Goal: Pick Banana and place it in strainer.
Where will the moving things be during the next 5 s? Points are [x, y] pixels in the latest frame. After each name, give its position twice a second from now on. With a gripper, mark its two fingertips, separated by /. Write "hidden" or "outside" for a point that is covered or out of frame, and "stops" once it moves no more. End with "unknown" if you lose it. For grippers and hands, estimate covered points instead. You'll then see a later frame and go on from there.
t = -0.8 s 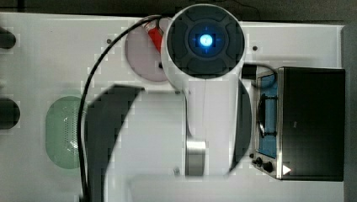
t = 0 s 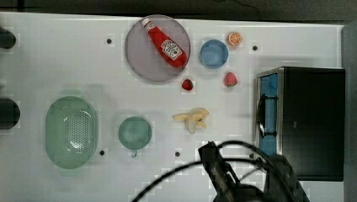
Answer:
peeled yellow banana: [192, 119] [192, 119] [192, 119] [192, 119] [192, 119] [192, 119] [193, 116] [195, 110] [178, 110] [66, 141] [35, 154]
gripper: [236, 195]/[212, 153] [204, 141]/[186, 113] [201, 139]/[188, 117] [199, 129]/[189, 108] [196, 132]/[187, 113] [191, 123]/[186, 113] [194, 126]/[189, 116] [200, 123]/[193, 110] [172, 130]/[160, 113] [52, 153]/[42, 141] [26, 167]/[21, 154]

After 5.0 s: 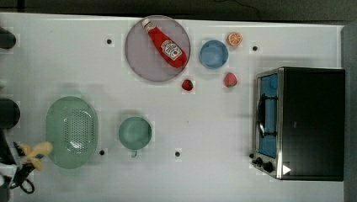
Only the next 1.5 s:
peeled yellow banana: [35, 154] [69, 140] hidden hidden
gripper: [29, 167]/[23, 153] [60, 157]/[56, 130] [60, 140]/[53, 109] [127, 122]/[112, 89]

